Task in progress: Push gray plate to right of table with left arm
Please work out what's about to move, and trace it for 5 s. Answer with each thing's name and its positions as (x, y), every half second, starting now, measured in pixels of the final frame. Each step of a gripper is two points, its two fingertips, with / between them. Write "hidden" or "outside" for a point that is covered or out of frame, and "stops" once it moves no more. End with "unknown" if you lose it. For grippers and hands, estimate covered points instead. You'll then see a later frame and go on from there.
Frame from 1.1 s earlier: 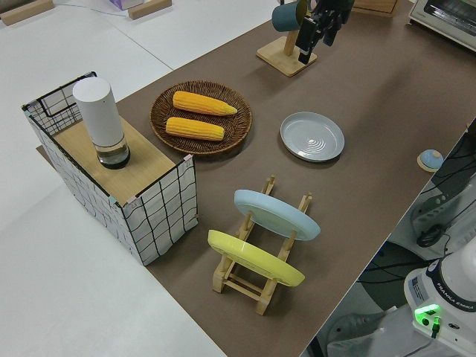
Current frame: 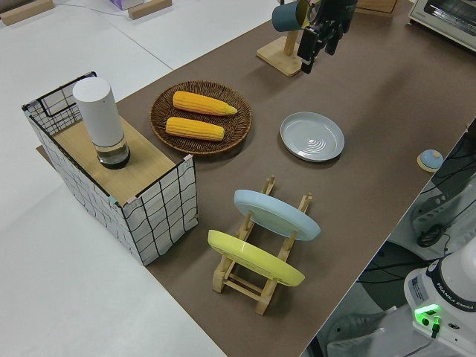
gray plate: (312, 137) (312, 137) (312, 137) (312, 137) (312, 137) (313, 137) (313, 138) (320, 135) (332, 128) (344, 122) (359, 109)
black robot gripper: (306, 71)/(330, 53) (304, 98)/(326, 79) (301, 122)/(323, 102) (300, 139)/(321, 120) (298, 157)/(319, 138) (298, 165)/(314, 150) (300, 163)/(308, 155) (308, 156)/(312, 153) (319, 148)/(323, 145) (331, 139)/(334, 136) (348, 125)/(351, 122)

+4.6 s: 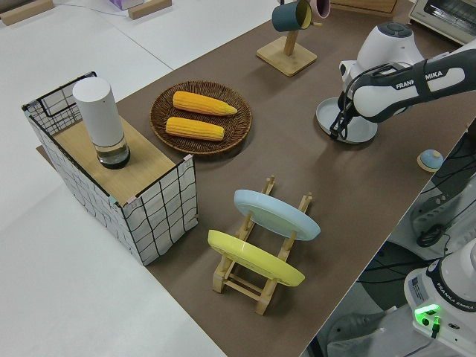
gray plate: (347, 120) (362, 106) (378, 91) (389, 80) (398, 71) (401, 67) stops
black robot gripper: (333, 138)/(336, 135) (352, 122)/(354, 119) (370, 107)/(372, 104) (384, 94)/(386, 92) (393, 85)/(396, 83) (397, 82)/(401, 79) (397, 84)/(405, 77) (392, 85)/(403, 75) (377, 88)/(388, 74) (360, 89)/(373, 72) (338, 86)/(355, 68)

